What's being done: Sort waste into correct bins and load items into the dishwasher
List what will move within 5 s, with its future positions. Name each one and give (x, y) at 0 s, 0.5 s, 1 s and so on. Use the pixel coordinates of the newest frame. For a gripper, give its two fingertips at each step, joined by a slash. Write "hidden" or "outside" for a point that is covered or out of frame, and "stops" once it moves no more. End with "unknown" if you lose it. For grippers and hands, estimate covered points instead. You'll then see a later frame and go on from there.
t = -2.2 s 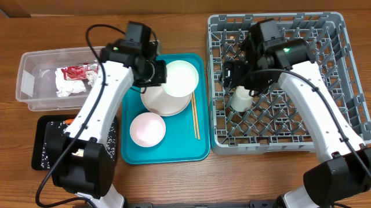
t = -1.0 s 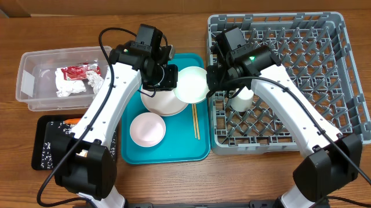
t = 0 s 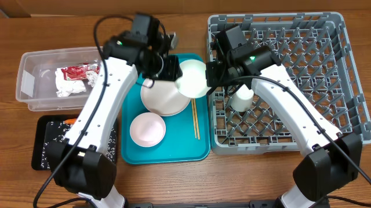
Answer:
white bowl: (193, 79) (206, 48) (228, 25) (257, 18) hidden (257, 28) (260, 29) (259, 31) (257, 36) (251, 40) (242, 47)
robot's left gripper: (175, 73)/(182, 73) (163, 59)/(182, 61) (153, 58)/(182, 62) stops
robot's right gripper: (210, 78)/(210, 78) (218, 50)/(218, 50) (258, 8)/(258, 7) (274, 8)/(274, 8) (264, 21)/(264, 21) (261, 20)/(261, 20) (263, 18)/(263, 18) (260, 23)/(260, 23) (251, 27)/(252, 25) (244, 37)/(250, 23) (234, 44)/(242, 19)

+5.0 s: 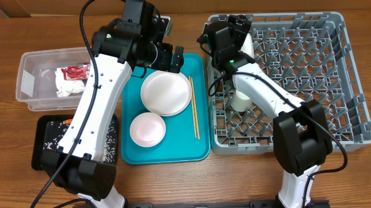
white bowl: (242, 47) (236, 51) (235, 51) stops
robot's left gripper: (153, 58)/(182, 62) (153, 58)/(182, 62) (153, 58)/(182, 62) (153, 58)/(182, 62) (153, 58)/(182, 62) (153, 58)/(182, 62) (154, 55)/(183, 59) (143, 83)/(173, 85) (129, 118)/(158, 117) (132, 133)/(151, 132) (141, 134)/(141, 134)
robot's right gripper: (234, 44)/(242, 19) (225, 38)/(238, 15) (253, 34)/(264, 29) (253, 39)/(253, 39) (226, 53)/(231, 53) (231, 51)/(237, 50) (236, 84)/(250, 83) (236, 90)/(252, 89) (234, 90)/(254, 89) stops

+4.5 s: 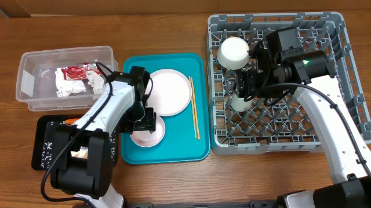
pink bowl: (147, 130) (147, 130) (147, 129) (148, 127) (149, 125) (150, 125) (155, 118) (160, 103) (175, 92) (194, 90) (198, 89)
robot's left gripper: (132, 133)/(151, 132) (141, 134)/(141, 134) (122, 121)/(138, 118) (125, 129)/(137, 127) (132, 129)/(132, 129) (130, 129)/(137, 128) (136, 131)/(136, 131) (132, 111)/(132, 111) (162, 92)/(162, 92) (174, 91)/(174, 91) (177, 93)/(177, 93)
robot's right gripper: (233, 91)/(255, 90) (233, 91)/(255, 90) (232, 91)/(256, 90) (232, 90)/(256, 90) (232, 90)/(256, 90) (232, 91)/(256, 90) (232, 91)/(256, 90) (226, 90)/(252, 89) (224, 91)/(248, 91) (217, 88)/(228, 87) (208, 92)/(218, 90)

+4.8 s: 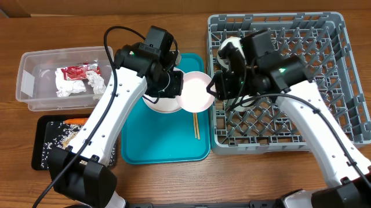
pink bowl: (195, 92) (203, 84) (211, 76) (229, 61) (275, 29) hidden (312, 43) (310, 49) (307, 51) (305, 52) (303, 53)
robot's left gripper: (176, 92)/(177, 92) (177, 95)/(177, 95) (175, 92)/(191, 92) (156, 77)/(178, 75) (150, 78)/(179, 76) stops
robot's right gripper: (208, 91)/(219, 88) (214, 91)/(216, 90) (215, 89)/(215, 89) (250, 59)/(250, 59) (309, 23)/(309, 23) (315, 26)/(315, 26) (312, 32)/(312, 32) (308, 40)/(308, 39) (307, 40)/(307, 40) (307, 42)/(307, 42) (301, 42)/(301, 42)

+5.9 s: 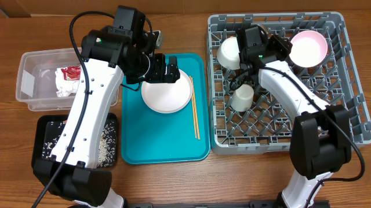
pink bowl: (308, 49) (307, 48) (307, 48) (308, 48) (312, 47) (315, 47) (311, 46) (308, 51) (306, 58) (301, 59) (296, 56)
robot's right gripper: (287, 51)/(290, 47) (307, 37)/(327, 37) (317, 42)/(331, 47) (319, 47)/(326, 49) (329, 47)/(329, 47) (336, 44)/(336, 44) (308, 34)/(308, 34) (319, 35)/(319, 35) (302, 45)/(302, 45) (294, 47)/(294, 46) (282, 48)/(284, 39)

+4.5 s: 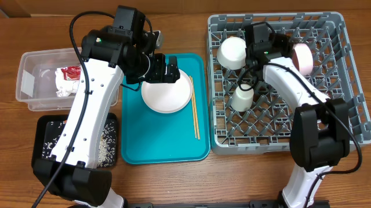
pink bowl: (301, 59) (296, 56) (292, 58) (287, 62) (286, 63) (286, 63) (287, 63) (277, 65) stops
robot's right gripper: (294, 47)/(294, 46) (282, 48)/(284, 39) (278, 51)/(281, 41) (270, 58)/(276, 46) (257, 61)/(265, 49) (256, 51)/(268, 45) (298, 37)/(298, 37) (287, 54)/(288, 54) (282, 62)/(283, 62) (283, 45)/(283, 45) (265, 50)/(265, 50)

